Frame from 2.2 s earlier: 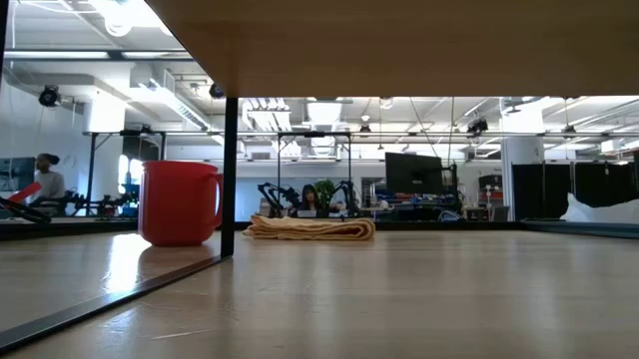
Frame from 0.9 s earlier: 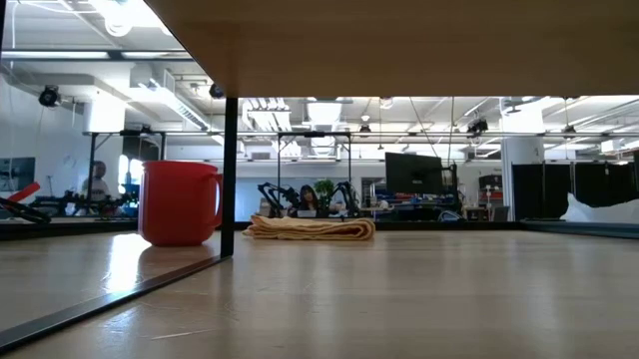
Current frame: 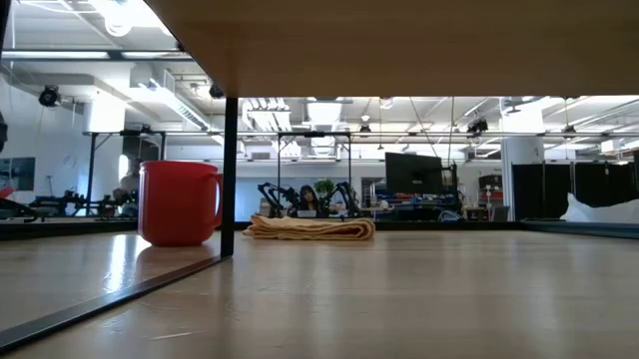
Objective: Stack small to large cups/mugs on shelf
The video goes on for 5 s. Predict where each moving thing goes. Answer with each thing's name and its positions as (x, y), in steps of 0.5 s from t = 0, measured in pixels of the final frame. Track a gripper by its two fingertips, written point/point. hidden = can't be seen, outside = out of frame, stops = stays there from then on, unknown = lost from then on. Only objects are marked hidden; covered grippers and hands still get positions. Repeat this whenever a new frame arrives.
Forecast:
red mug: (179, 202) (179, 202) (179, 202) (181, 202) (189, 202) (192, 202) (192, 202) (192, 202) (187, 202) hidden hidden
black robot gripper: outside (164, 148)/(172, 145) (166, 175)/(174, 174) (168, 182)/(177, 181) (183, 173)/(190, 172) (184, 167)/(196, 160) (167, 171)/(184, 165) (152, 176)/(173, 177) (162, 180)/(172, 181) outside outside

